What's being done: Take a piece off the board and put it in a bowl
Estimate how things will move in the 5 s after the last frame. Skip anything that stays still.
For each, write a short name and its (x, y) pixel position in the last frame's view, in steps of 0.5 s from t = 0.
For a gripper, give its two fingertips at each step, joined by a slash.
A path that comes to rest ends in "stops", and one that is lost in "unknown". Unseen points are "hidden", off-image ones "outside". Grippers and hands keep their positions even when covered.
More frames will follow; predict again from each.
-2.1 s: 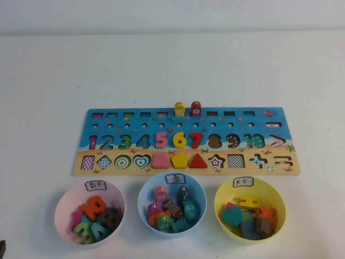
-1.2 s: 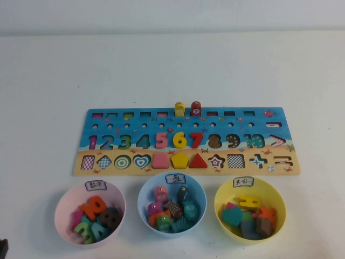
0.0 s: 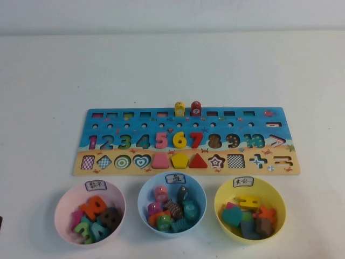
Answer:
robot's left gripper: outside (29, 176)/(29, 176) (62, 152)/(62, 152) (101, 124)/(101, 124) (151, 146)/(151, 146) (155, 158)/(157, 160) (147, 151)/(147, 154) (157, 140)/(157, 144) (154, 136)/(151, 155) (160, 148)/(156, 166) (161, 153)/(157, 171)

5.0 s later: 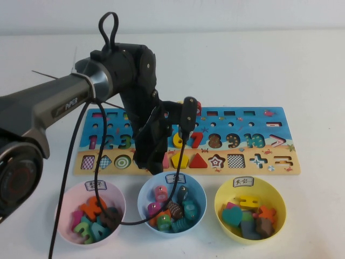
pink trapezoid block: (161, 160) (161, 160) (161, 160) (160, 162) (160, 163) (162, 157) (165, 138) (142, 152) (191, 179) (238, 202) (244, 208)
robot's left gripper: (161, 153)/(157, 171) (161, 151)/(157, 170) (161, 151)/(157, 169) (161, 153)/(158, 171) (160, 157)/(157, 169) (161, 152)/(159, 163) (163, 129)/(164, 141) (132, 136)/(141, 148) (176, 179)/(185, 194) (244, 182)/(255, 195) (237, 198)/(246, 210)

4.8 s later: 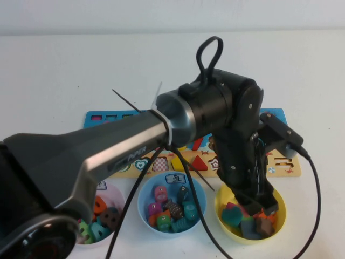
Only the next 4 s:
pink trapezoid block: (246, 208) (240, 208) (238, 202) (237, 199) stops
robot's left gripper: (244, 196)/(254, 208) (236, 197)/(245, 209) (235, 194)/(247, 211) (242, 179)/(254, 194) (233, 171)/(233, 171) (171, 185)/(171, 185) (115, 208)/(115, 209) (114, 220)/(114, 220) outside

